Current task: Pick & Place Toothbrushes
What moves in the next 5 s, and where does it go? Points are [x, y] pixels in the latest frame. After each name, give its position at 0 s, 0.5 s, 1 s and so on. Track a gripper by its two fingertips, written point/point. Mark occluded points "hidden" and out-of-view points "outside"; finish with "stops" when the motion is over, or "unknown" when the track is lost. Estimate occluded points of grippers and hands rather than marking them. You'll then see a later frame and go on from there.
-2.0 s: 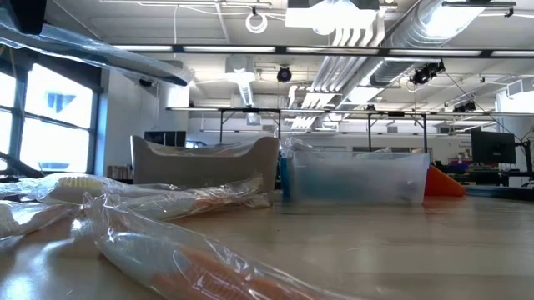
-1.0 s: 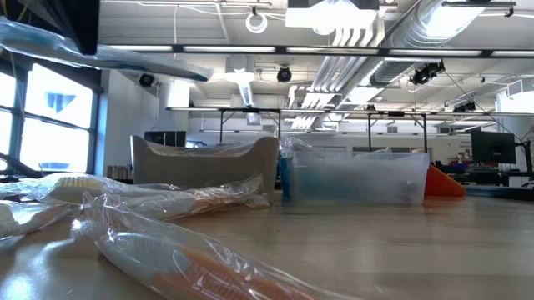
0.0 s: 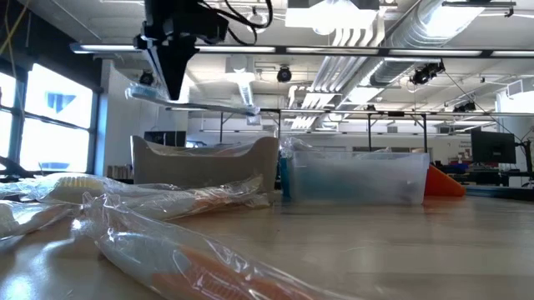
wrapped blue toothbrush: [190, 103] [222, 112] hidden hidden hidden hidden hidden hidden hidden hidden hidden
robot's left gripper: [174, 100]/[174, 100] [208, 113]/[208, 113] [214, 133]/[214, 133] [217, 153]/[217, 153] [207, 165]/[207, 165] [216, 162]/[218, 162] [218, 161]/[223, 161] [218, 154]/[223, 153] [228, 121]/[233, 119] [234, 116]/[239, 114] [238, 114]/[243, 111]

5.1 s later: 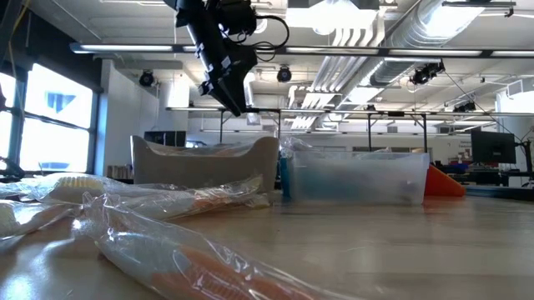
robot's left gripper: [238, 114]/[243, 111] [239, 114]/[245, 111] [247, 110]/[252, 107] [236, 82]/[240, 77] [185, 62]/[188, 54] [168, 47]/[173, 33] [170, 52]/[175, 39] [170, 52]/[175, 39] [170, 52]/[175, 39] [174, 36]/[179, 21] outside
robot's right gripper: outside outside outside [377, 0]/[377, 0] outside stops

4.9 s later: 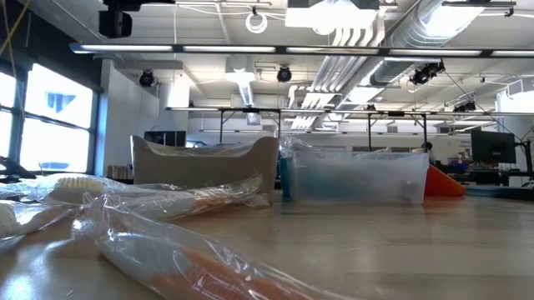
wrapped orange toothbrush: hidden hidden hidden hidden hidden hidden hidden hidden hidden [80, 153] [77, 165]
wrapped orange toothbrush: [30, 217] [30, 217] [30, 217] [30, 217] [30, 217] [30, 217] [30, 217] [28, 216] [26, 201] [36, 174] [36, 182]
robot's left gripper: [175, 1]/outside outside [119, 32]/[135, 12] [70, 88]/[93, 78] [63, 133]/[86, 129] [60, 169]/[82, 168] [57, 197]/[82, 197] [65, 202]/[86, 202] [72, 204]/[79, 204] [67, 167]/[74, 167] [75, 185]/[81, 185]
robot's right gripper: outside outside outside outside [366, 8]/[366, 9] [369, 12]/[369, 12] stops

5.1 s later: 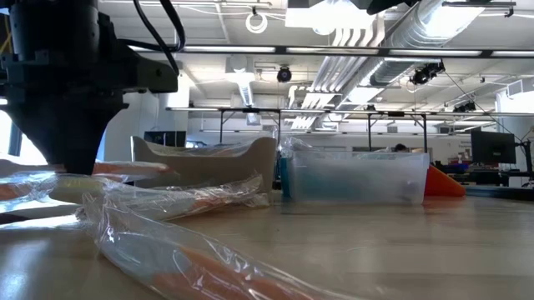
wrapped orange toothbrush: [77, 168] [78, 169] [72, 187] [71, 191] [71, 192] [70, 188] [69, 180] [103, 135] [145, 81] [199, 108] [211, 131]
wrapped orange toothbrush: [35, 186] [35, 187] [44, 194] hidden hidden hidden hidden hidden hidden hidden hidden
robot's left gripper: [75, 185]/[81, 185] [76, 186]/[84, 186] [73, 186]/[87, 186] [75, 185]/[86, 186] [76, 189]/[89, 189] [74, 197]/[90, 198] [75, 191]/[77, 192] [78, 125]/[79, 125] [144, 76]/[144, 76] [197, 103]/[197, 103] [207, 123]/[207, 123]

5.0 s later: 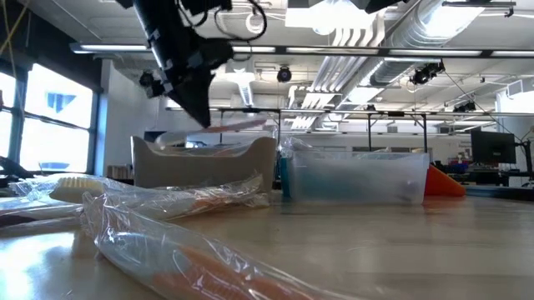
wrapped orange toothbrush: [211, 131] [210, 139] [209, 148] [209, 153] stops
robot's left gripper: [207, 123]/[207, 123] [205, 145]/[205, 145] [204, 152]/[205, 151] [219, 123]/[225, 119] [214, 76]/[220, 71] [195, 48]/[204, 40] [156, 43]/[169, 34] [137, 83]/[152, 78] [97, 103]/[122, 100] [74, 153]/[95, 152] [65, 201]/[87, 201]
robot's right gripper: [368, 11]/[368, 12] [369, 12]/[369, 12] [369, 12]/[369, 12] [368, 11]/[368, 11] [368, 11]/[368, 11] [368, 11]/[368, 11] [368, 11]/[368, 11] [368, 11]/[368, 11] [365, 14]/[365, 15] [360, 22]/[360, 22] [360, 22]/[360, 22]

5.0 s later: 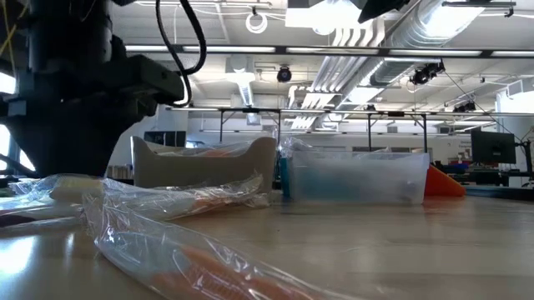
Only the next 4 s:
wrapped orange toothbrush: hidden [46, 198] [46, 198] [41, 196] [55, 145] [116, 86] [177, 78] [202, 96] [215, 116]
robot's left gripper: [65, 201]/[87, 201] [57, 224]/[81, 223] [57, 226]/[78, 224] [67, 222]/[70, 222] [68, 159]/[70, 159] [160, 65]/[162, 65] [203, 69]/[204, 69] [232, 78]/[233, 78] [235, 112]/[236, 112]

